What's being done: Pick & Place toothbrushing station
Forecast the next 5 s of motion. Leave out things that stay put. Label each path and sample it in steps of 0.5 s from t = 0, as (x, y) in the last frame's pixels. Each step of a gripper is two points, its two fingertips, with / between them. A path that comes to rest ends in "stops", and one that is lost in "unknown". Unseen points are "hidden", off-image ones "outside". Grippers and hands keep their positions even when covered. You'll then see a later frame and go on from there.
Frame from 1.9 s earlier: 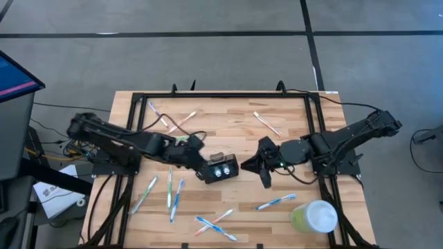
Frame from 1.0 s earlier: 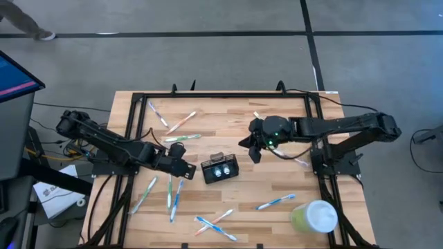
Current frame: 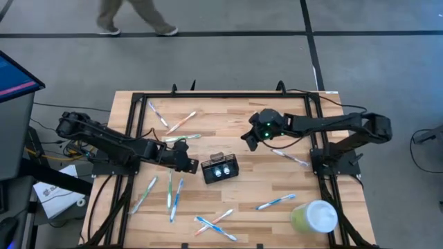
robot's left gripper: (194, 167)/(194, 167) (200, 170)/(200, 170) (201, 166)/(201, 166) (202, 165)/(202, 165) (201, 162)/(201, 162) (198, 158)/(198, 158) (193, 150)/(193, 150) (180, 136)/(180, 136) (170, 128)/(170, 128) (173, 123)/(176, 125) (171, 121)/(177, 127)
robot's right gripper: (241, 138)/(241, 138) (237, 144)/(237, 144) (234, 152)/(234, 152) (234, 158)/(234, 158) (234, 158)/(234, 158) (235, 150)/(235, 150) (241, 143)/(241, 143) (244, 137)/(244, 137) (238, 126)/(238, 126) stops

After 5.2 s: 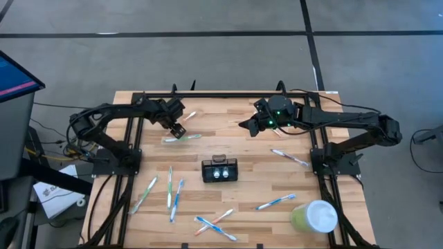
orange and white toothbrush: (181, 123) (181, 123) (181, 123) (184, 121) (189, 117) (201, 115) (213, 115) (217, 116) (217, 114) stops
robot's left gripper: (171, 124)/(177, 129) (172, 127)/(178, 132) (175, 130)/(177, 131) (178, 125)/(178, 126) (184, 124)/(184, 124) (198, 124)/(198, 124) (211, 124)/(211, 125) (216, 128)/(216, 128) (216, 127)/(216, 127) stops
robot's right gripper: (239, 124)/(239, 124) (239, 125)/(239, 125) (239, 125)/(239, 125) (238, 126)/(238, 126) (236, 124)/(236, 124) (235, 125)/(236, 124) (232, 120)/(234, 118) (232, 109)/(233, 107) (232, 106)/(233, 103) (221, 105)/(223, 101) (215, 106)/(218, 102)

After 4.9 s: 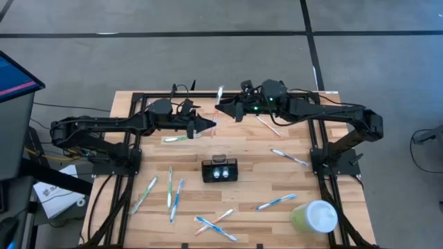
orange and white toothbrush: (217, 112) (217, 112) (217, 113) (217, 115) (216, 125) (218, 137) (223, 142) (226, 155) (228, 160) stops
robot's left gripper: (216, 124)/(216, 124) (216, 124)/(216, 125) (216, 124)/(216, 125) (216, 124)/(216, 126) (214, 134)/(214, 136) (204, 141)/(203, 144) (198, 150)/(198, 150) (199, 144)/(199, 144) stops
robot's right gripper: (215, 106)/(218, 103) (213, 104)/(216, 101) (214, 104)/(215, 102) (214, 105)/(214, 105) (211, 121)/(211, 120) (216, 135)/(216, 134) (218, 139)/(218, 139) (221, 157)/(221, 157) (232, 152)/(232, 152) (226, 155)/(226, 155) (228, 154)/(228, 154)

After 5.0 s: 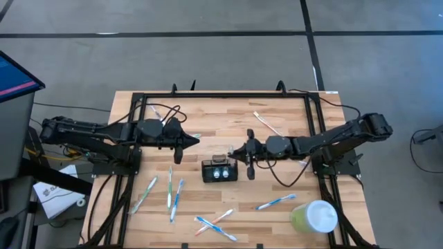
robot's right gripper: (228, 154)/(228, 154) (232, 154)/(232, 153) (227, 160)/(227, 159) (228, 160)/(228, 159) (228, 161)/(229, 159) (227, 164)/(229, 157) (233, 161)/(235, 153) (245, 158)/(248, 150) (256, 141)/(260, 136) (262, 128)/(267, 123) (258, 120)/(263, 115)

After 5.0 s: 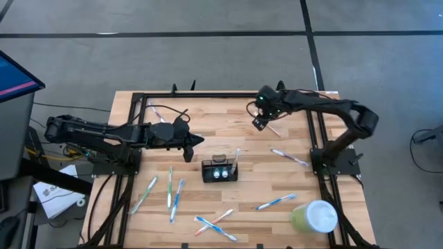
pale peach toothbrush: (267, 124) (267, 124) (267, 123) (268, 122) (271, 123) (267, 120) (260, 113) (254, 106) (246, 86) (233, 102) (229, 124)
robot's left gripper: (204, 139)/(204, 139) (204, 139)/(204, 139) (204, 138)/(204, 138) (204, 138)/(204, 138) (204, 138)/(204, 138) (204, 138)/(204, 138) (204, 138)/(204, 138) (204, 138)/(204, 138) (204, 134)/(204, 134) (207, 129)/(208, 132) (207, 127)/(209, 133)
robot's right gripper: (258, 120)/(263, 115) (259, 122)/(263, 118) (257, 122)/(262, 118) (263, 119)/(265, 117) (267, 120)/(267, 120) (263, 115)/(263, 115) (262, 114)/(262, 114) (255, 107)/(255, 107) (246, 87)/(246, 87) (234, 100)/(234, 100) (229, 123)/(229, 123)

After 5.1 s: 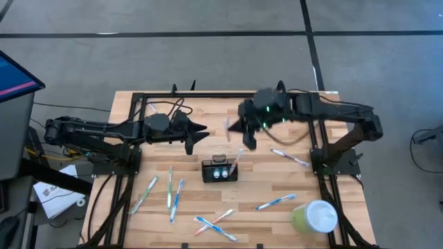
pale peach toothbrush: (228, 128) (225, 148) (222, 152) (217, 150) (217, 166) stops
robot's left gripper: (207, 128)/(209, 133) (207, 129)/(209, 134) (210, 139)/(210, 144) (212, 144)/(211, 151) (215, 144)/(213, 152) (216, 142)/(214, 150) (215, 135)/(215, 141) (213, 140)/(214, 146) (213, 144)/(213, 150) stops
robot's right gripper: (228, 130)/(228, 130) (225, 146)/(225, 146) (224, 148)/(224, 148) (217, 147)/(217, 147) (214, 143)/(214, 143) (214, 144)/(214, 144) (228, 153)/(228, 150) (221, 174)/(221, 162) (215, 177)/(214, 164) (211, 179)/(210, 166) (210, 180)/(210, 168)

